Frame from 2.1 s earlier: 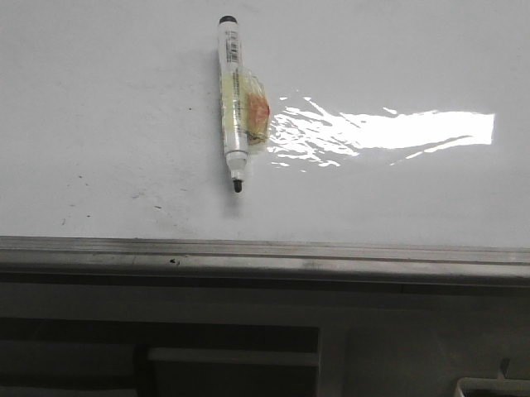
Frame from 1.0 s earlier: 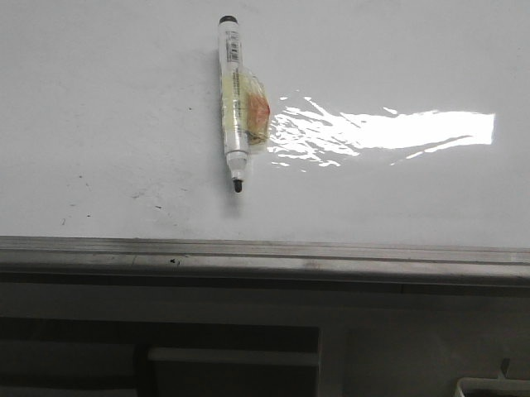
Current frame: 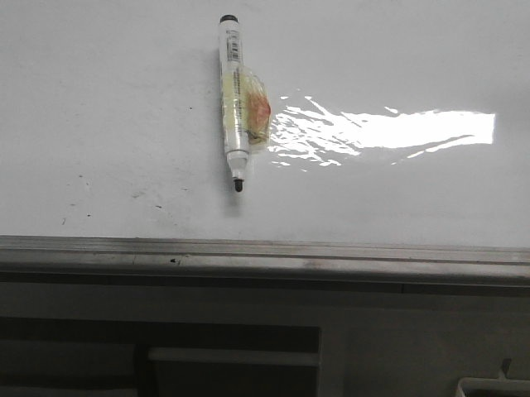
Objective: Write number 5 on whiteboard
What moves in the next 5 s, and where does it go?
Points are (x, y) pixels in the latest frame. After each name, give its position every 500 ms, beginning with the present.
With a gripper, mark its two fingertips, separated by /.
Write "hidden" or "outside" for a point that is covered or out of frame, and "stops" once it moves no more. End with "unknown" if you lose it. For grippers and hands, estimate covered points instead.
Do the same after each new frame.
white marker with taped red magnet: (234, 104) (234, 104) (234, 104) (232, 109) (224, 113) (223, 92) (229, 73) (227, 74) (233, 68) (300, 54) (367, 40)
left gripper: outside (86, 81)/(30, 111) (217, 133)/(155, 156) (250, 147)/(204, 158) (210, 196)/(192, 173) (167, 212)/(160, 161) (174, 186)/(168, 132) (173, 186)/(166, 126) (171, 182)/(162, 101) outside outside
right gripper: outside outside outside outside outside outside (197, 77)/(224, 76) (186, 122)/(210, 112) (196, 101)/(220, 95) (271, 74)/(291, 73) (346, 47)/(362, 51)

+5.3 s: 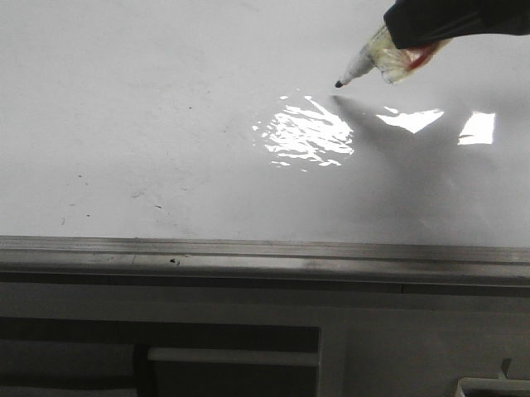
white marker with taped red magnet: (407, 31) (414, 60) (432, 103) (436, 132) (432, 111) (396, 59) (405, 56) (430, 48) (503, 32) hidden hidden
right gripper: (392, 31)/(404, 37) (399, 60)/(412, 65) (417, 102)/(429, 106) (423, 132)/(434, 135) (422, 109)/(434, 112) (382, 56)/(395, 60) (392, 55)/(404, 59) (418, 46)/(430, 50) (494, 26)/(506, 31) outside outside

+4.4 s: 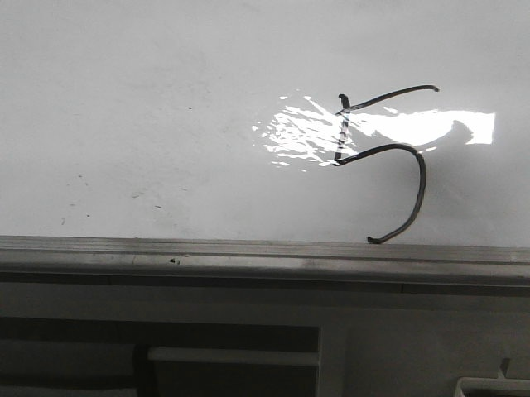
white marker with taped red magnet: hidden hidden (247, 76) (239, 76) (235, 60) (249, 38) (257, 92) (252, 104) (247, 117) stops
left gripper: outside outside (251, 187)/(212, 101) (245, 182)/(204, 102) (249, 153)/(205, 92) (277, 103)/(234, 85) (282, 148)/(246, 142) (284, 150)/(244, 150) (286, 152)/(242, 157) (311, 111)/(212, 142) outside
right gripper: outside outside (226, 100)/(251, 91) (209, 60)/(243, 52) (195, 29)/(236, 21) outside outside outside outside outside outside

